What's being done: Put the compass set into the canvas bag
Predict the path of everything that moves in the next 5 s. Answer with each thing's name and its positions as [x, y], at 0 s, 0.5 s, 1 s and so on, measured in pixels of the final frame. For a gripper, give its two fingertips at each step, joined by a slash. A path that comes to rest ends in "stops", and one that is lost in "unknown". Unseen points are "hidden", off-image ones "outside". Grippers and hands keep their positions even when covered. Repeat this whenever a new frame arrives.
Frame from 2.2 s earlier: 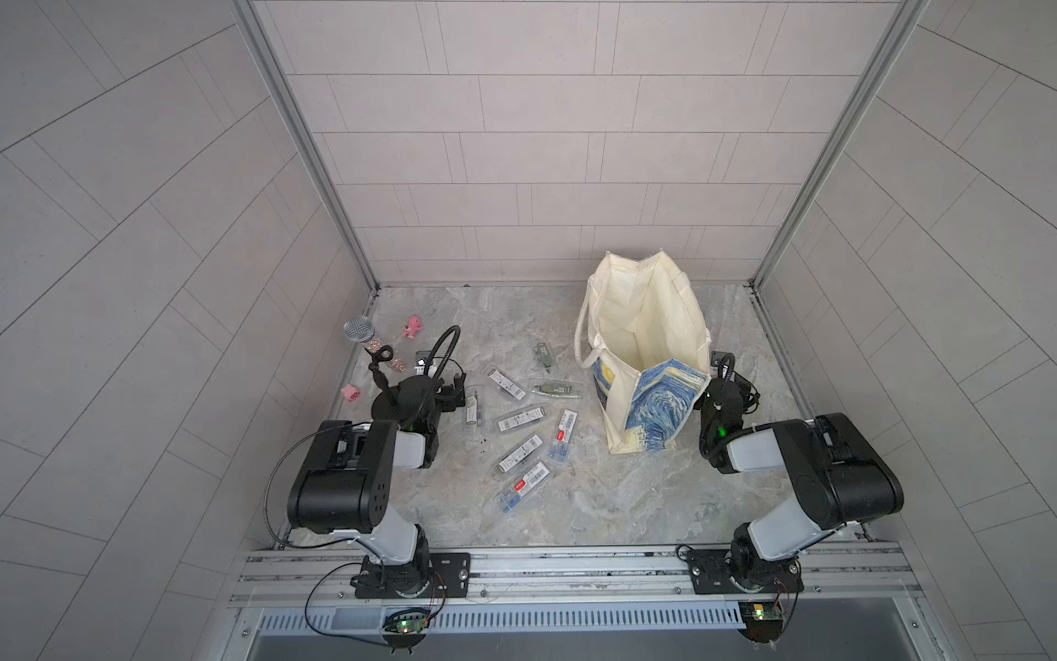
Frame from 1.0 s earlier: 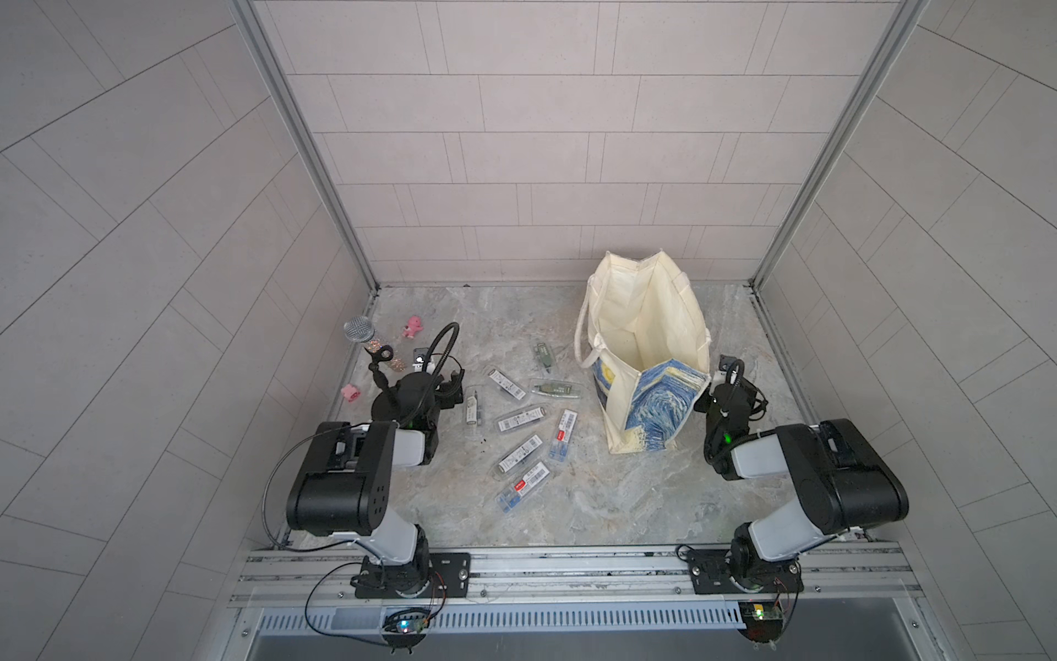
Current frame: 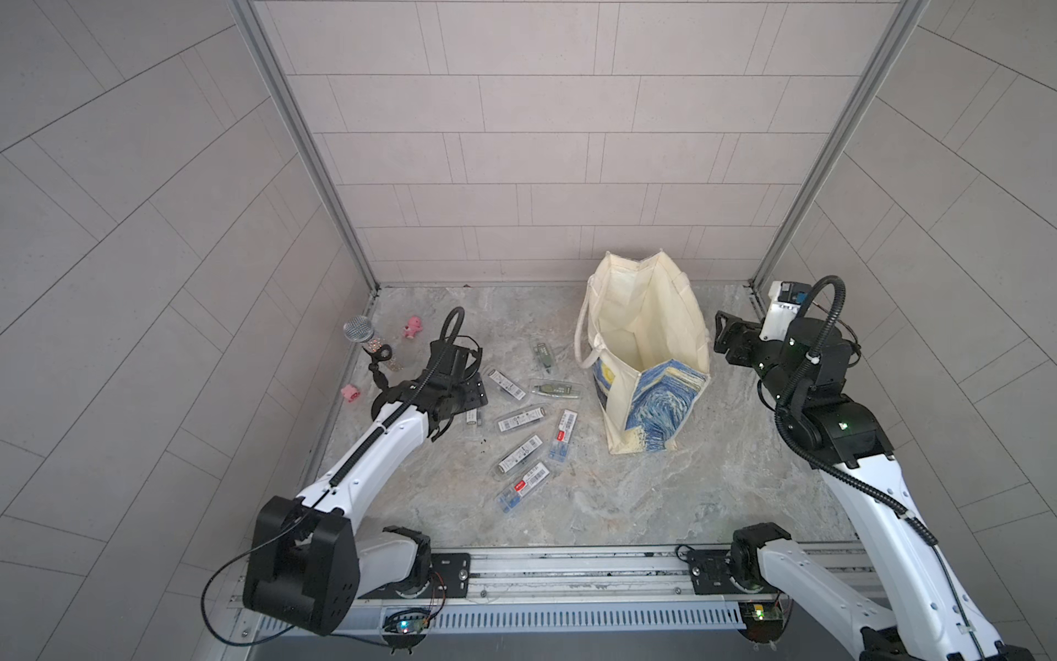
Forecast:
clear compass case with grey label: [472, 408] hidden hidden hidden hidden [494, 368] [509, 350] [519, 343] [525, 341] [601, 298] [646, 288]
left gripper: [457, 392]/[484, 390] [460, 407]/[488, 407] [463, 416]/[488, 416] [466, 413]/[483, 413] [470, 404]/[487, 404] [485, 386]/[501, 386] [500, 373]/[517, 373] [505, 367]/[525, 369] [501, 365]/[527, 369] [500, 379]/[528, 384] [497, 390]/[525, 395]
right gripper: [715, 345]/[718, 314] [707, 351]/[707, 318] [700, 352]/[698, 319] [690, 351]/[686, 318] [671, 349]/[661, 315] [627, 344]/[610, 313] [563, 351]/[541, 328] [529, 357]/[512, 340] [525, 352]/[515, 340] [598, 310]/[591, 298] [640, 298]/[636, 285]

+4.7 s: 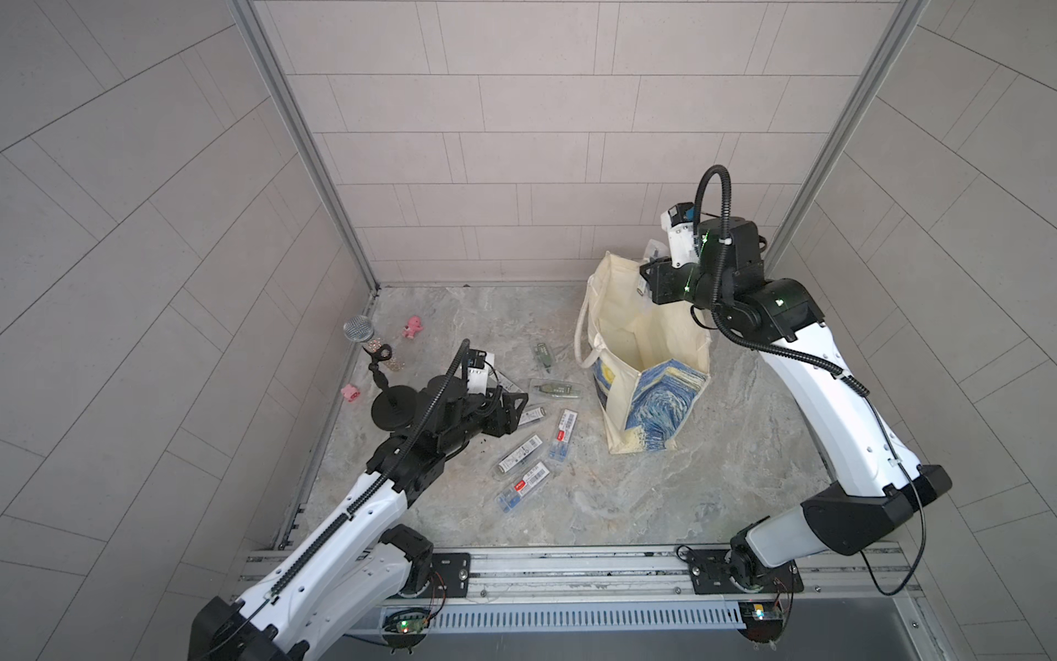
clear compass case with grey label: [651, 269] [642, 301] [639, 329] [638, 343] [636, 355] stops
left gripper: [500, 390]/[528, 395] [496, 390]/[522, 395] [492, 393]/[519, 398] [492, 393]/[519, 398] [491, 393]/[517, 398] [489, 393]/[516, 398] [485, 392]/[511, 396] [489, 389]/[514, 387] [494, 390]/[516, 376] [495, 390]/[511, 378] [491, 390]/[505, 380]
right gripper: [647, 283]/[641, 269] [636, 309]/[633, 296] [629, 327]/[626, 316] [628, 340]/[625, 328] [629, 350]/[623, 336] [628, 348]/[620, 329] [647, 331]/[639, 309] [663, 319]/[653, 295] [657, 327]/[647, 304] stops

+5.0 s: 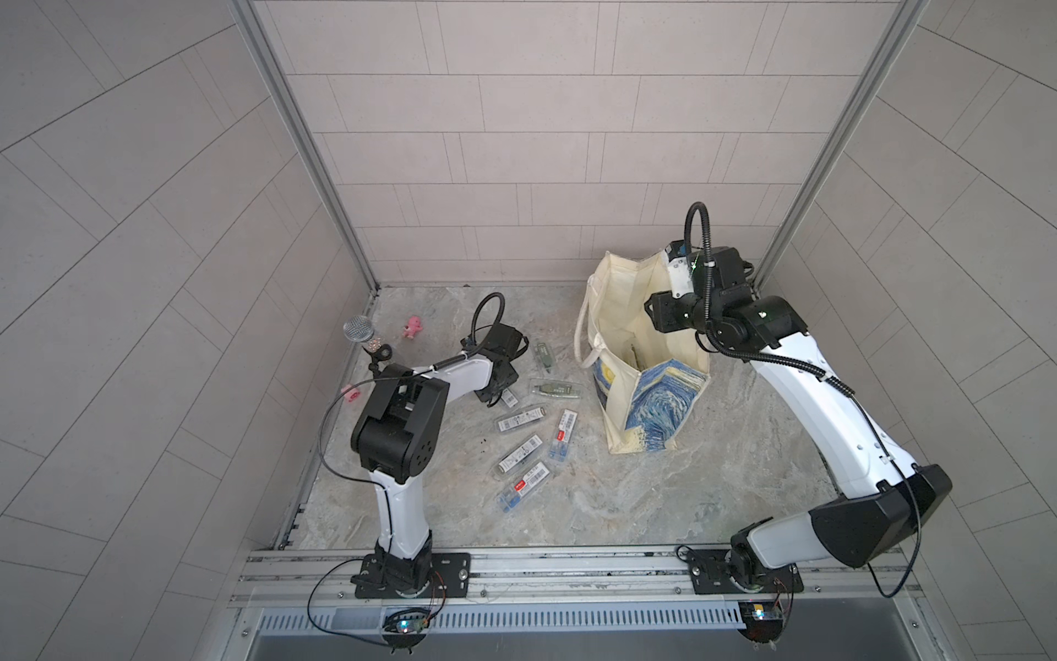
clear compass case with white label: [502, 388] [499, 361] [505, 342] [508, 340] [510, 338] [528, 327] [596, 283] [631, 302] [630, 325] [627, 344] [626, 353]
left gripper: [491, 390]/[505, 380] [488, 358]/[502, 349] [492, 334]/[505, 324] [496, 334]/[510, 324] [500, 335]/[516, 324] [484, 341]/[504, 334] [484, 374]/[501, 370] [491, 384]/[507, 381] stops
right gripper: [654, 327]/[644, 304] [639, 330]/[625, 304] [558, 360]/[542, 342] [547, 359]/[534, 344] [535, 358]/[527, 346] [543, 348]/[536, 338] [608, 309]/[600, 298] [635, 319]/[629, 308] [632, 335]/[627, 325] [628, 347]/[622, 336] [629, 352]/[621, 336]

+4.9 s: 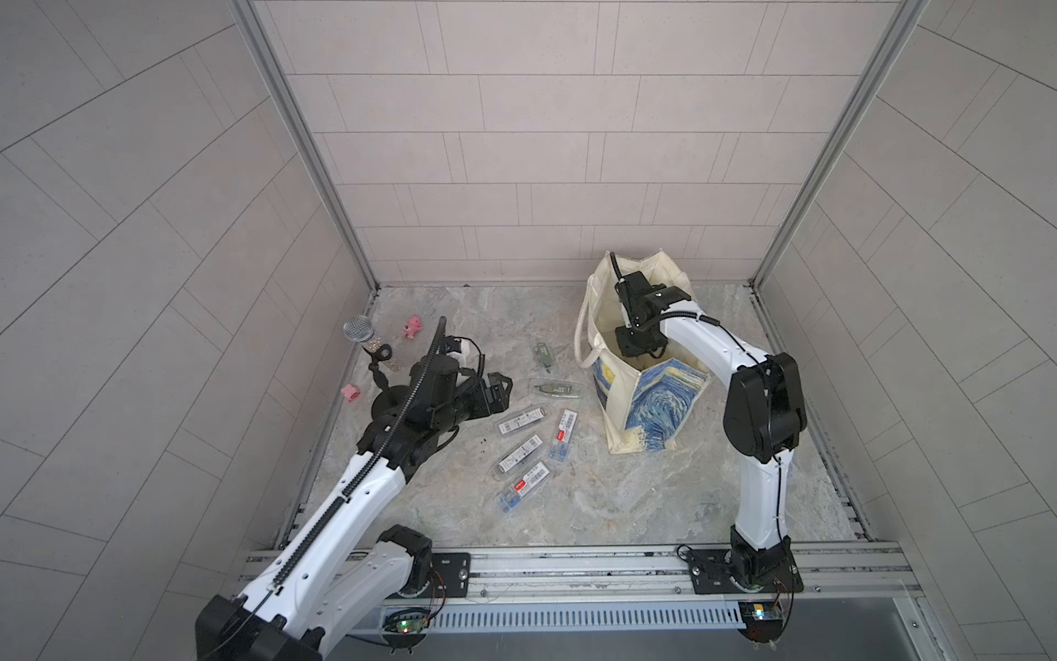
clear compass case with white label: [520, 420] [520, 420] hidden hidden [520, 420] [520, 421] [520, 421] [519, 421] [518, 421] hidden [528, 367]
left gripper: [496, 383]/[512, 380] [496, 383]/[512, 380] [503, 391]/[521, 396] [511, 399]/[530, 412] [517, 408]/[537, 425] [515, 413]/[533, 429] [513, 416]/[529, 432] [510, 415]/[524, 427] [509, 417]/[522, 429] [507, 408]/[520, 419] [516, 387]/[530, 396]
right gripper: [629, 352]/[621, 337] [628, 350]/[619, 332] [635, 340]/[625, 320] [643, 330]/[630, 307] [647, 322]/[633, 297] [647, 324]/[633, 299] [647, 326]/[633, 301] [647, 326]/[633, 301] [647, 326]/[632, 301] [645, 329]/[628, 304] [617, 338]/[597, 315]

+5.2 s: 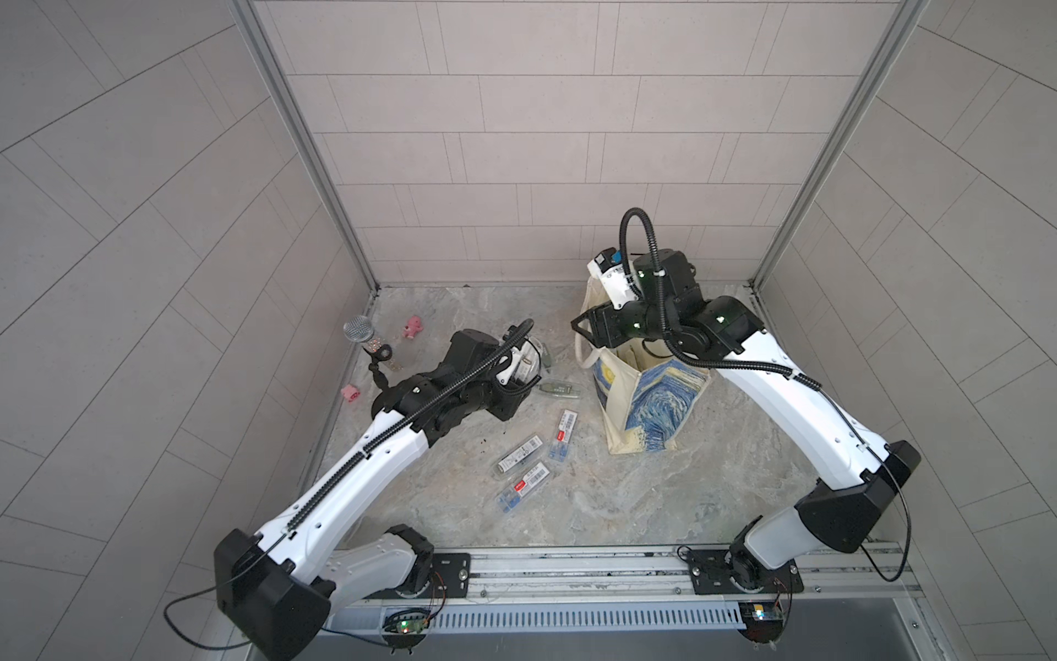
clear compass case with white label: [528, 367] [533, 357] [533, 357] [536, 352] [568, 316] [655, 276] [642, 309] [636, 332] [633, 349] stops
left gripper: [524, 375]/[538, 382] [525, 370]/[538, 377] [525, 370]/[538, 377] [516, 371]/[536, 380] [511, 387]/[534, 399] [522, 392]/[545, 403] stops
right gripper: [593, 345]/[571, 324] [547, 364]/[527, 347] [538, 358]/[527, 348] [540, 351]/[532, 343] [577, 313]/[569, 303] [661, 280]/[654, 267] [639, 317]/[634, 304] [631, 332]/[626, 321] [629, 345]/[623, 332] [629, 344]/[619, 324] [641, 326]/[633, 304]

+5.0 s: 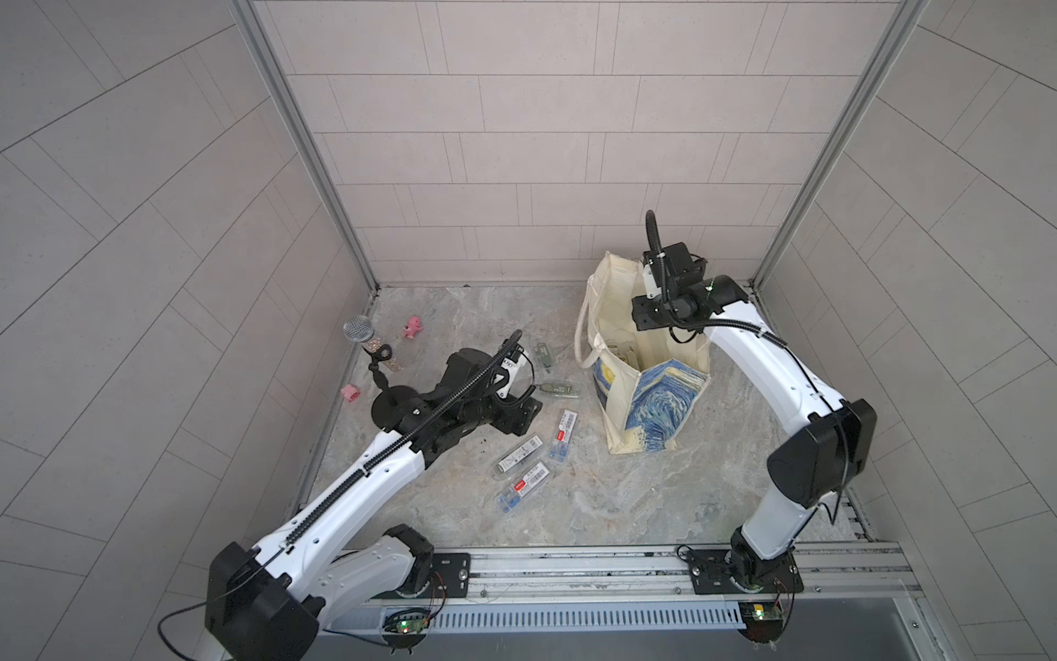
clear case with green compass: [543, 354] [543, 354] hidden hidden hidden hidden hidden [507, 327] [523, 333] stops
left gripper: [520, 393]/[543, 405] [519, 387]/[542, 397] [530, 362]/[557, 367] [535, 359]/[558, 360] [538, 360]/[556, 359] [530, 363]/[547, 363] [515, 352]/[531, 352] [504, 346]/[520, 348] [516, 354]/[533, 357] stops
right gripper: [641, 326]/[633, 304] [654, 326]/[642, 301] [652, 330]/[641, 306] [652, 331]/[641, 306] [652, 332]/[641, 307] [652, 332]/[641, 307] [650, 332]/[636, 307] [633, 334]/[615, 309] [570, 347]/[548, 326] [536, 355]/[518, 339] [527, 349]/[517, 340]

